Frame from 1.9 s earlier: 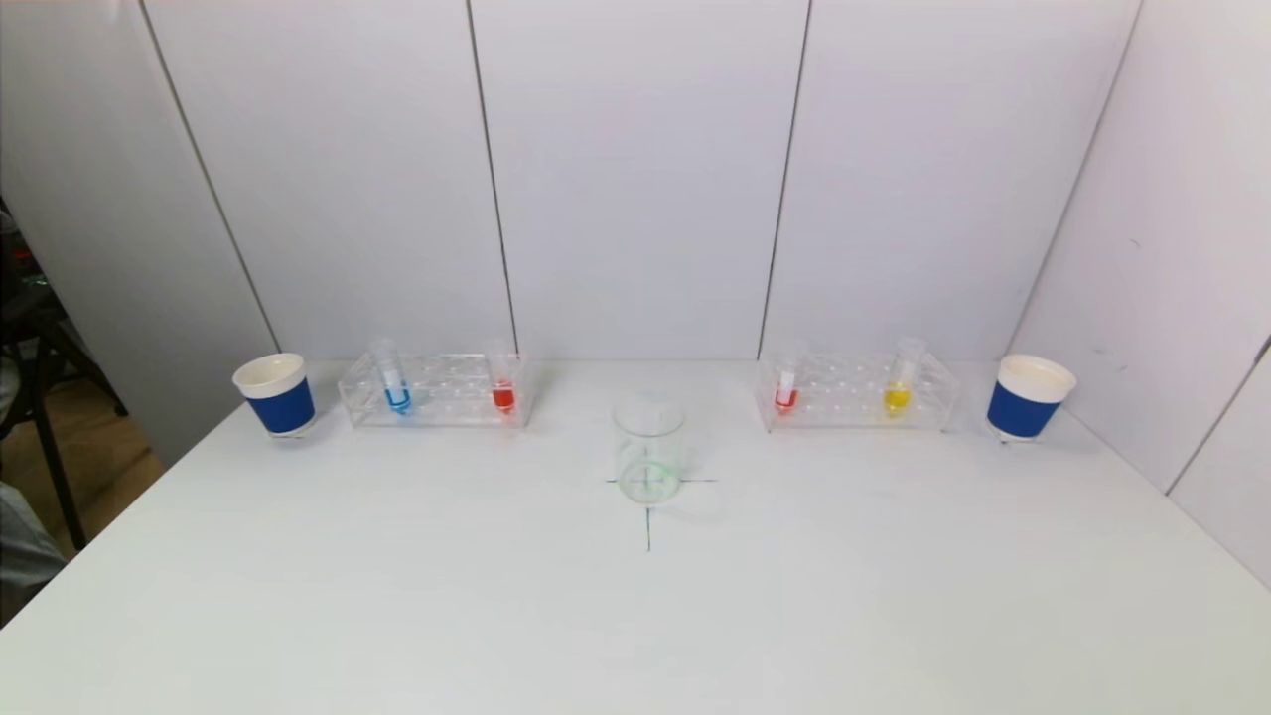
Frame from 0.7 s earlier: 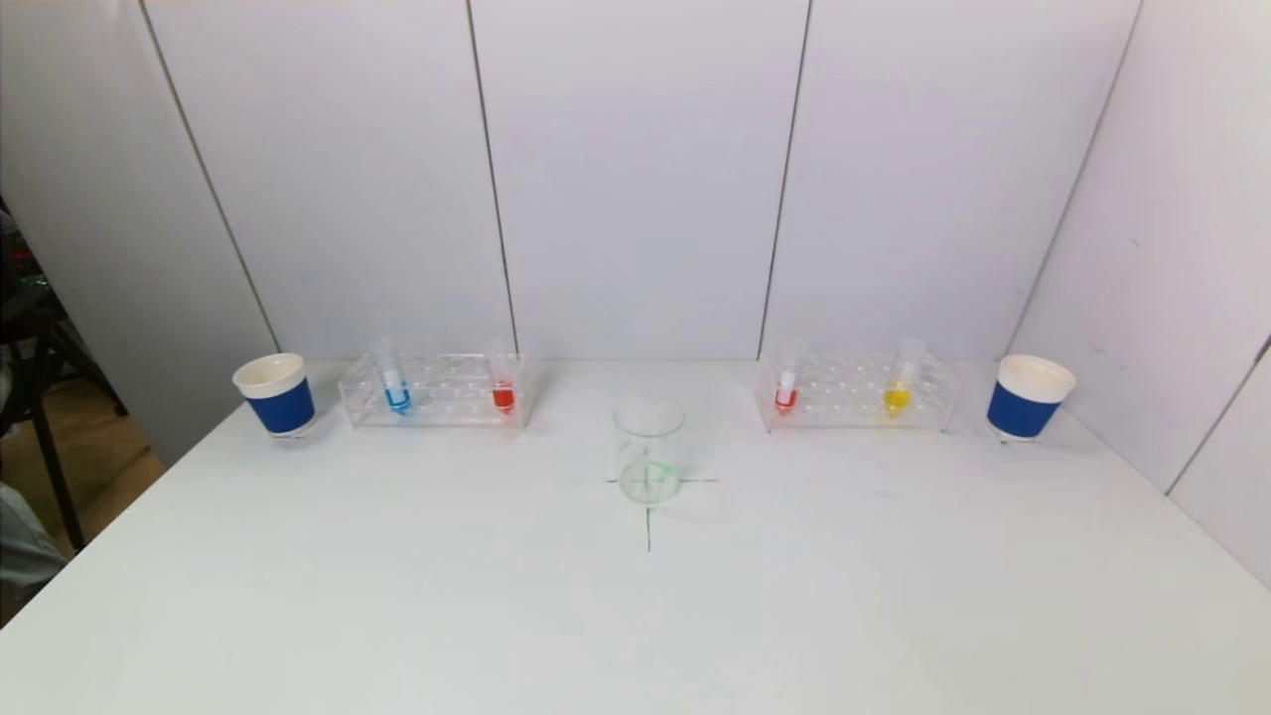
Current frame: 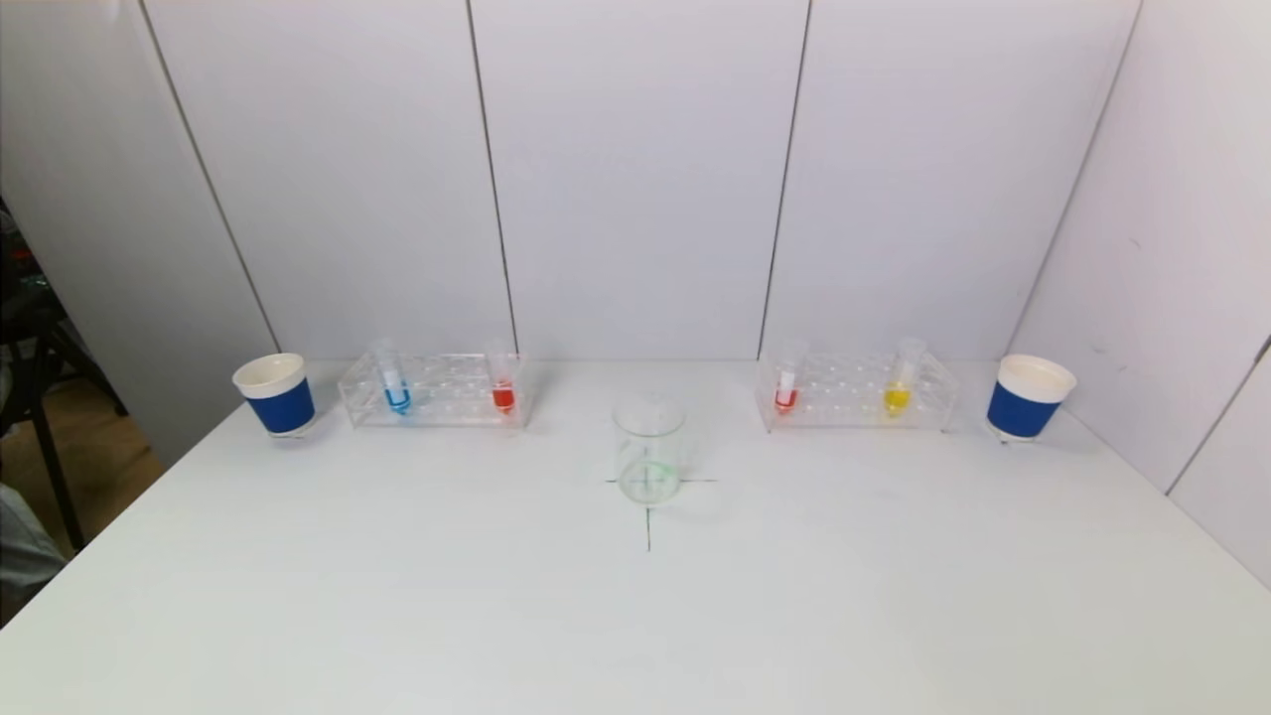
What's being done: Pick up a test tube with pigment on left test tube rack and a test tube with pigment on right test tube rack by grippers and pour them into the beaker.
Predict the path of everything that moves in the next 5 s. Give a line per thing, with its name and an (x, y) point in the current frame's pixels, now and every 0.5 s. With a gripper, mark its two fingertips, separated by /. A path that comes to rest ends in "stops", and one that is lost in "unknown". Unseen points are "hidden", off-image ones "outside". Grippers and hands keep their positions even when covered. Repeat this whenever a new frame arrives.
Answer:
robot's left gripper: outside outside outside outside/(79, 372) (146, 336)/(268, 331) (257, 336)/(353, 329) (298, 374)/(381, 368) (323, 385)/(399, 380) (330, 377)/(404, 372) (332, 370)/(406, 365) (337, 362)/(410, 357)

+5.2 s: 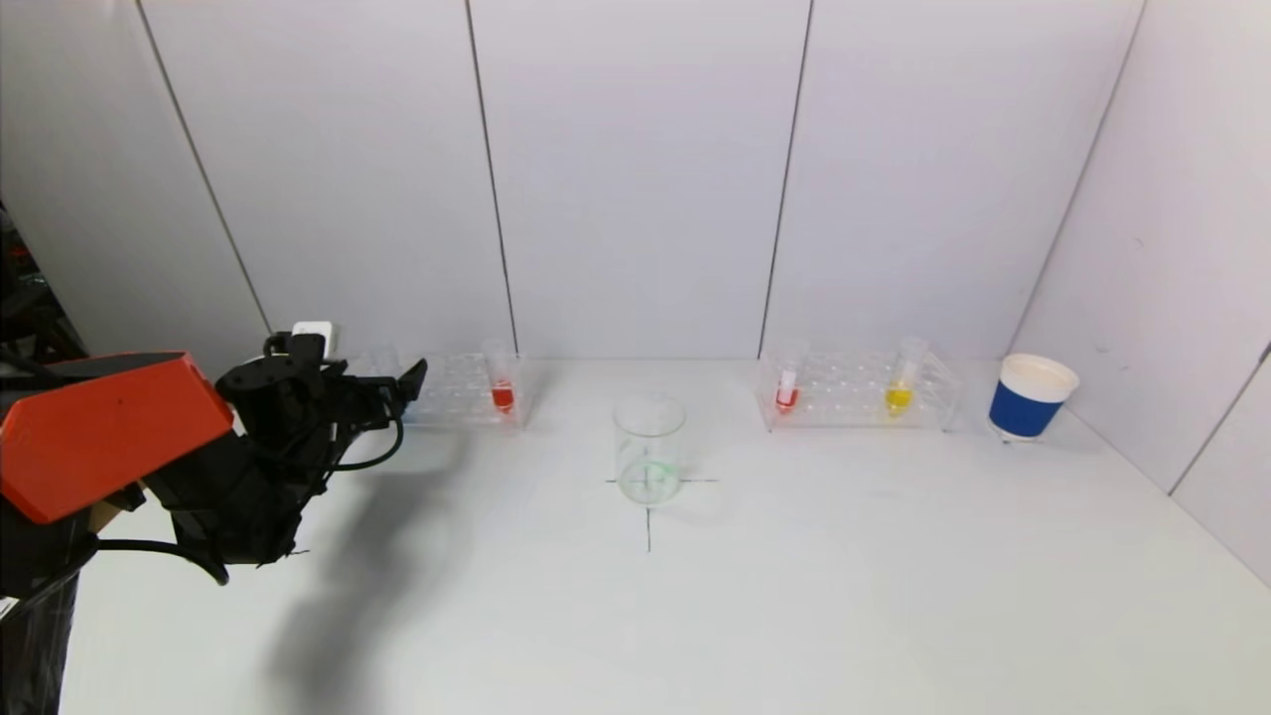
test tube with blue pigment: (393, 379) (393, 379) (393, 379) (393, 379) (393, 379) (392, 378) (389, 371) (374, 320) (359, 270) (417, 267) (474, 265)
robot's left gripper: (341, 359)/(413, 356) (346, 348)/(418, 346) (347, 343)/(417, 342) (371, 348)/(397, 348) (377, 350)/(393, 350) (377, 349)/(393, 349) (372, 345)/(389, 345) (352, 306)/(371, 306) (342, 231)/(362, 232) (384, 148)/(407, 150) (477, 156)/(498, 164)

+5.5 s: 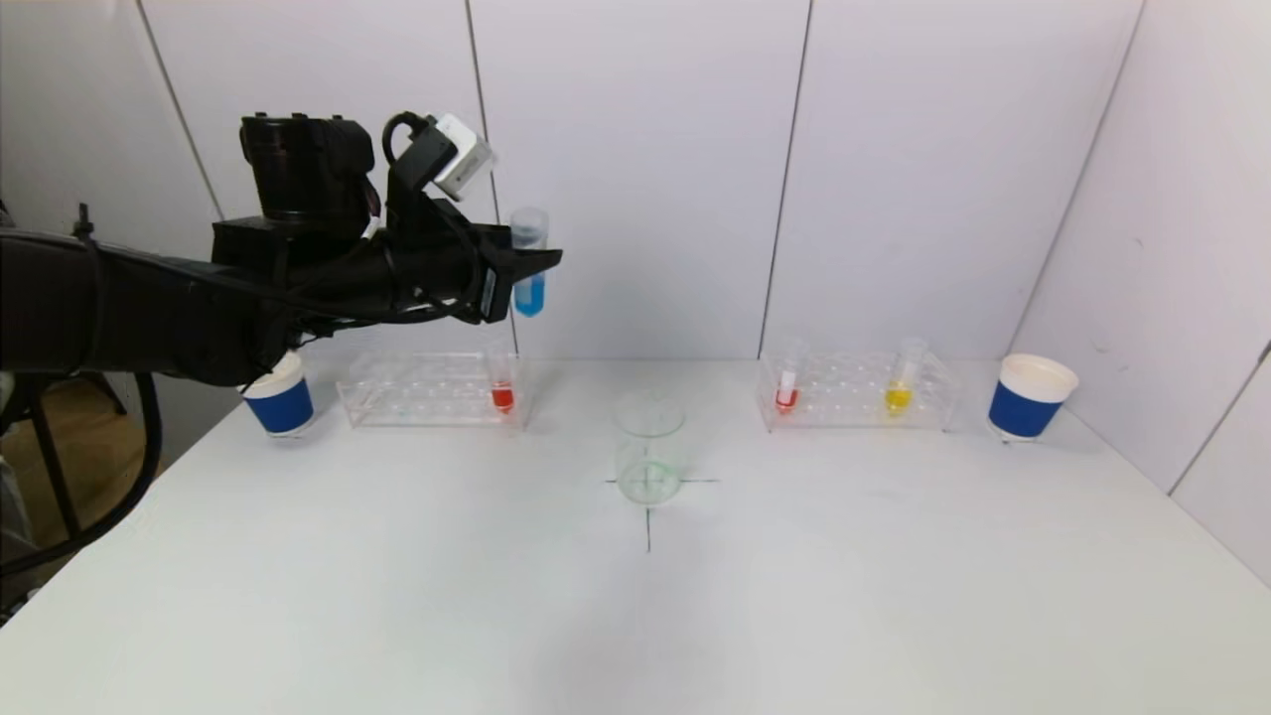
test tube with blue pigment: (528, 262) (558, 323) (578, 360) (602, 356) (630, 338) (635, 332) (634, 333) (633, 337) stops
robot's left gripper: (538, 226)/(554, 239) (577, 294)/(587, 311) (599, 335)/(603, 355) (624, 333)/(626, 354) (654, 317)/(654, 338) (655, 311)/(654, 333) (652, 312)/(651, 333) (652, 315)/(650, 335) (653, 322)/(650, 342) stops

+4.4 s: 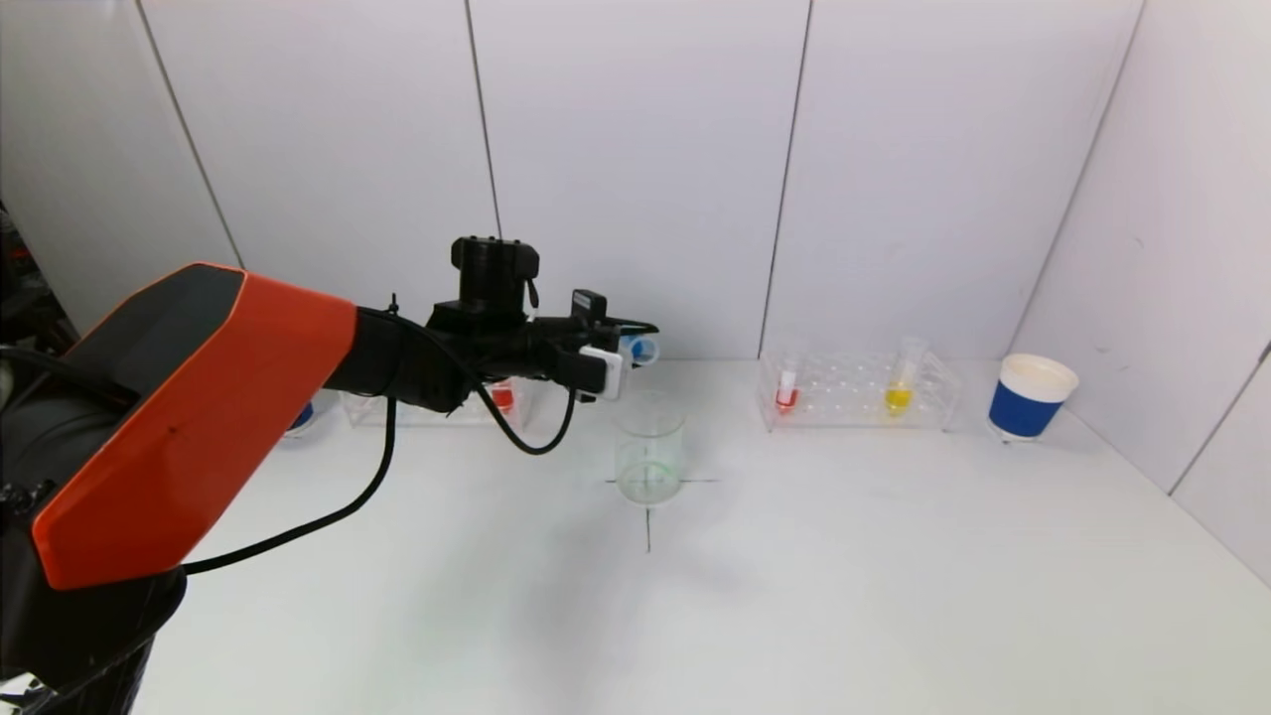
test tube with blue pigment: (633, 344) (633, 344) (633, 343) (633, 341) (633, 339) (634, 337) (635, 335) (636, 333) (638, 332) (628, 323) (598, 290)
robot's left gripper: (653, 322)/(651, 342) (653, 325)/(650, 344) (654, 326)/(651, 344) (654, 326)/(650, 344) (654, 321)/(649, 339) (654, 322)/(649, 339) (655, 322)/(649, 338) (656, 319)/(651, 335) (657, 320)/(651, 335) (658, 323)/(652, 338) (633, 301)/(631, 320)

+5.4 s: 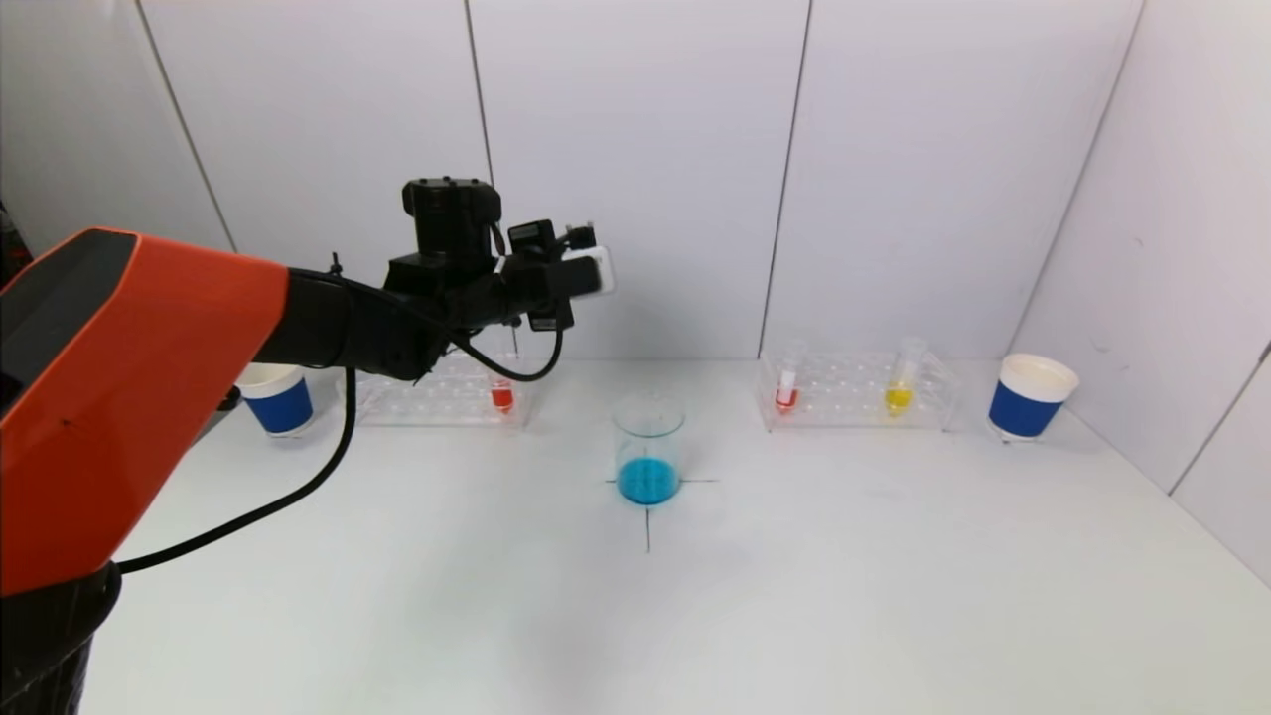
test tube with blue pigment: (574, 264) (447, 242) (321, 219) (231, 218) (215, 259) (200, 299) (223, 320) (249, 338) (259, 352) (268, 365) (270, 367)
robot's left gripper: (587, 238)/(592, 258) (480, 150)/(496, 167) (317, 109)/(340, 117) (184, 189)/(211, 190) (151, 245)/(177, 243) (177, 269)/(201, 267) (202, 286)/(224, 284) (229, 305)/(250, 303) (244, 317)/(264, 315) (249, 328)/(269, 326) (249, 330)/(269, 328)

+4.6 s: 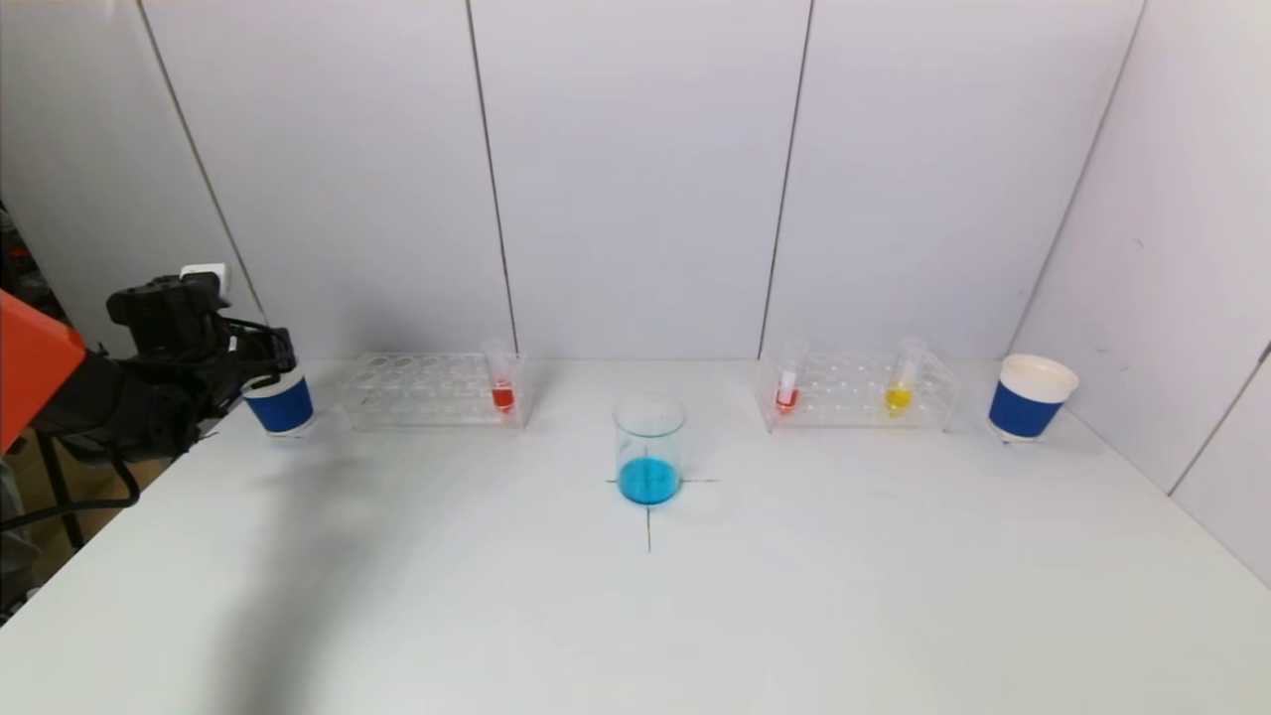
robot's left gripper: (249, 330)/(269, 327) (249, 330)/(269, 328) (248, 330)/(268, 328) (228, 333)/(283, 325) (212, 320)/(295, 311) (157, 257)/(259, 254) (38, 280)/(182, 291) outside/(113, 517) outside outside/(68, 711) outside

